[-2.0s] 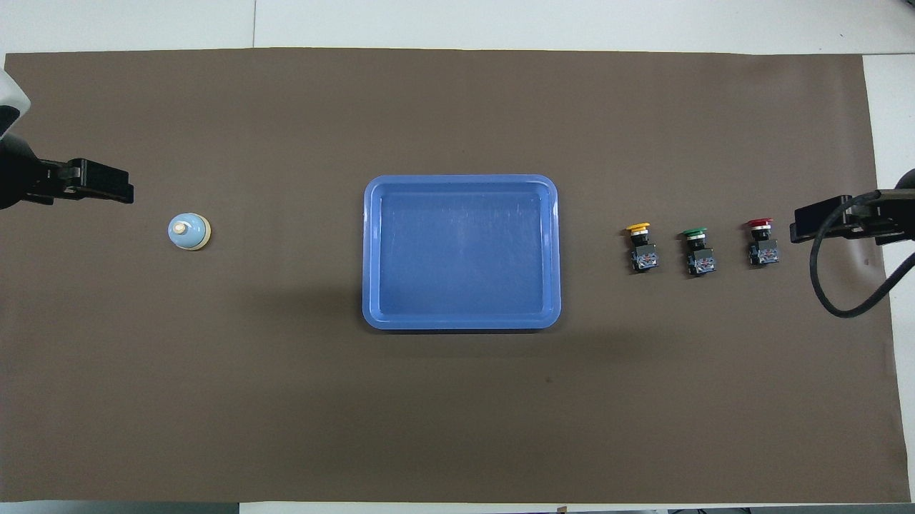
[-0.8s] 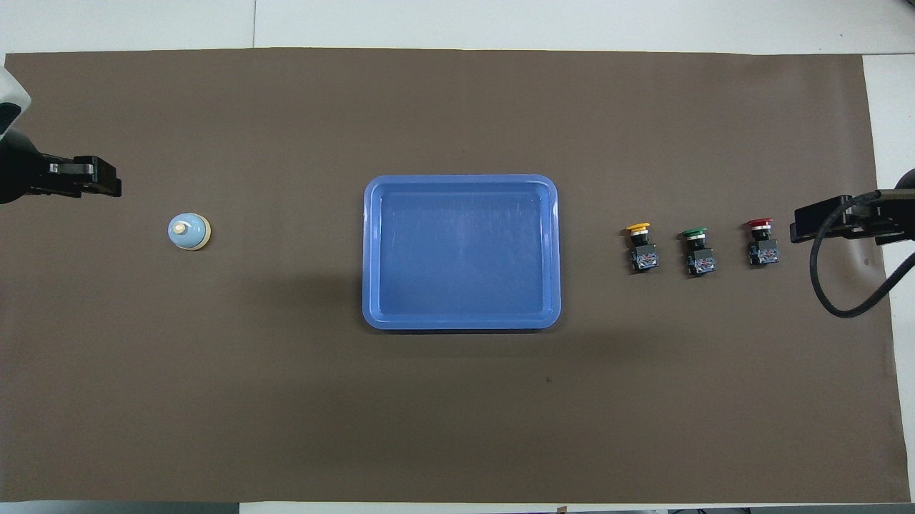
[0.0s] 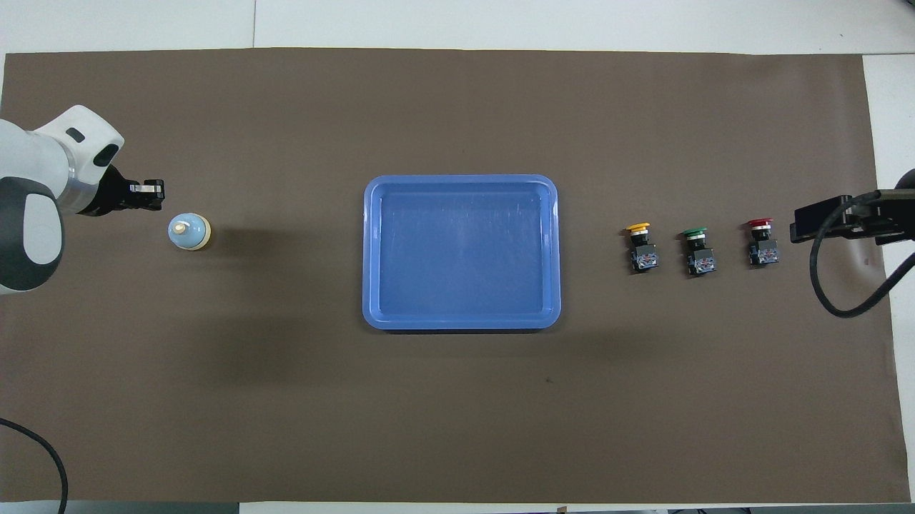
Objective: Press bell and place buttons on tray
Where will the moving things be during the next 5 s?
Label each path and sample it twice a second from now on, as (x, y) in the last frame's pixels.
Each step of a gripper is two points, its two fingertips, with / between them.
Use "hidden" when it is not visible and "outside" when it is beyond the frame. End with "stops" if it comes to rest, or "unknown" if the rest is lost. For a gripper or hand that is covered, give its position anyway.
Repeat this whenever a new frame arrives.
left gripper: (162, 198)/(162, 207) (182, 220)/(182, 227) (182, 225)/(182, 232) (132, 204)/(132, 214) (103, 218)/(103, 230) stops
right gripper: (791, 226)/(792, 241) (791, 226)/(792, 241) (791, 226)/(792, 241) (791, 226)/(792, 241) (791, 226)/(792, 241) (791, 226)/(792, 241) (791, 226)/(792, 241) (789, 220)/(791, 236) (764, 198)/(765, 213) (761, 187)/(765, 200) (751, 211)/(766, 219)

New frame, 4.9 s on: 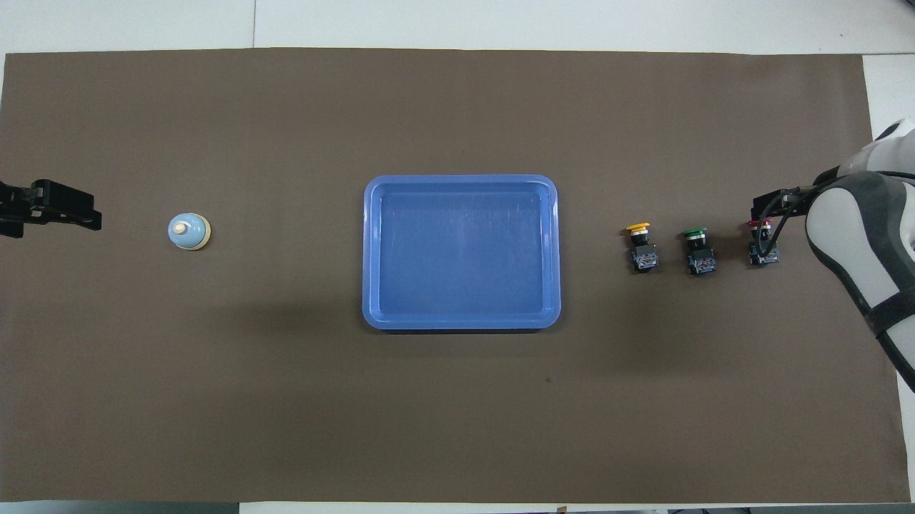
red push button: (762, 243) (762, 243) (762, 243) (764, 230) (670, 202) (569, 193) (523, 217) (512, 222) stops
right gripper: (752, 208)/(765, 217) (743, 231)/(771, 236) (741, 243)/(774, 245) (749, 233)/(776, 232) (658, 205)/(682, 204) (557, 196)/(581, 196) (511, 220)/(535, 220) (517, 193)/(547, 197) (646, 180)/(673, 186) (667, 215)/(700, 218) (679, 246)/(713, 246)

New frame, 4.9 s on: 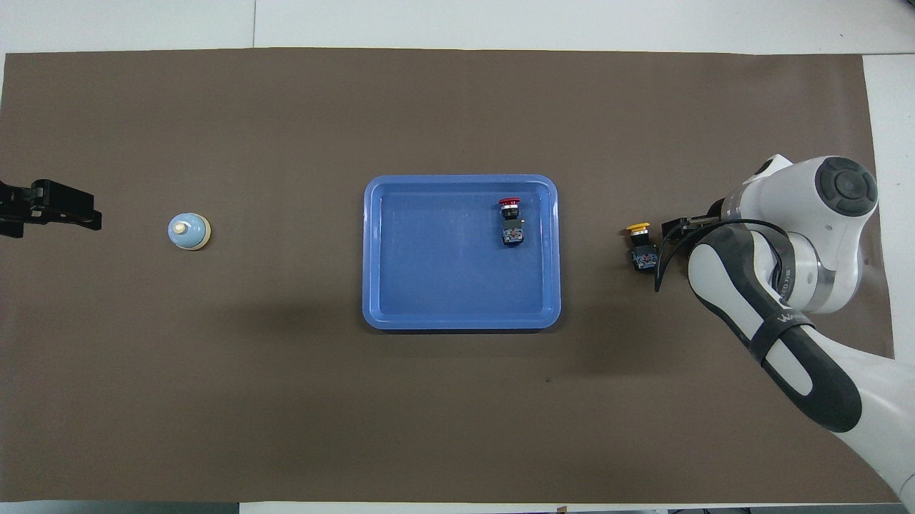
right gripper: (678, 246)/(713, 246) (687, 250)/(712, 249) (672, 244)/(694, 242) (564, 224)/(586, 224) (481, 221)/(504, 221) (461, 238)/(486, 238) (461, 223)/(490, 224) (498, 186)/(530, 190) (589, 195)/(621, 198) (622, 228)/(655, 228) (624, 249)/(655, 247)

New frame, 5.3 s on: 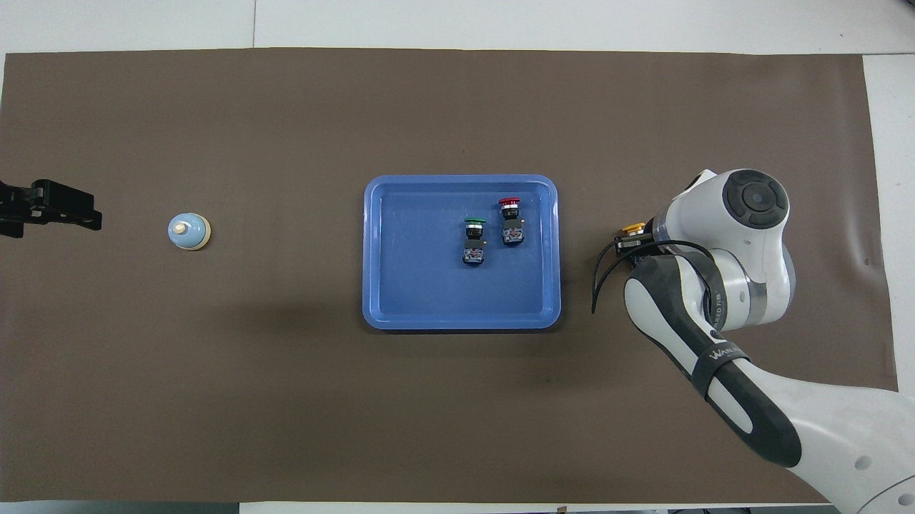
yellow push button: (639, 246) (642, 217) hidden hidden hidden (423, 227) stops
right gripper: (629, 251)/(652, 247) (632, 222)/(655, 217) (493, 202)/(516, 202) (411, 222)/(434, 222) (409, 230)/(438, 230) (438, 169)/(469, 174) (556, 172)/(577, 181) (692, 190)/(701, 203) (794, 205)/(794, 220) stops

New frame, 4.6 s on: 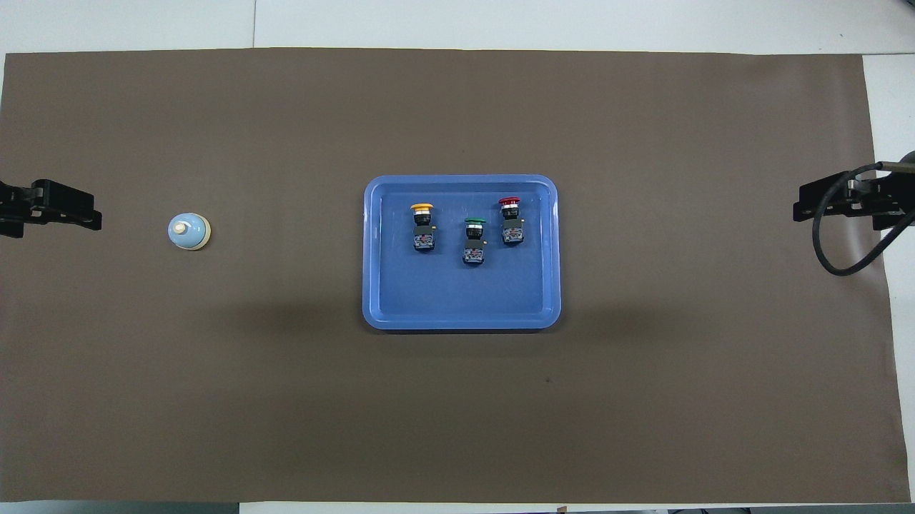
left gripper: (100, 216)/(100, 227) (100, 216)/(100, 227) (104, 214)/(104, 226) (118, 216)/(118, 227) (171, 231)/(171, 240) (180, 226)/(180, 233) (170, 216)/(170, 223) (143, 197)/(143, 207) (130, 199)/(130, 210) (132, 217)/(132, 228) (135, 221)/(135, 233)

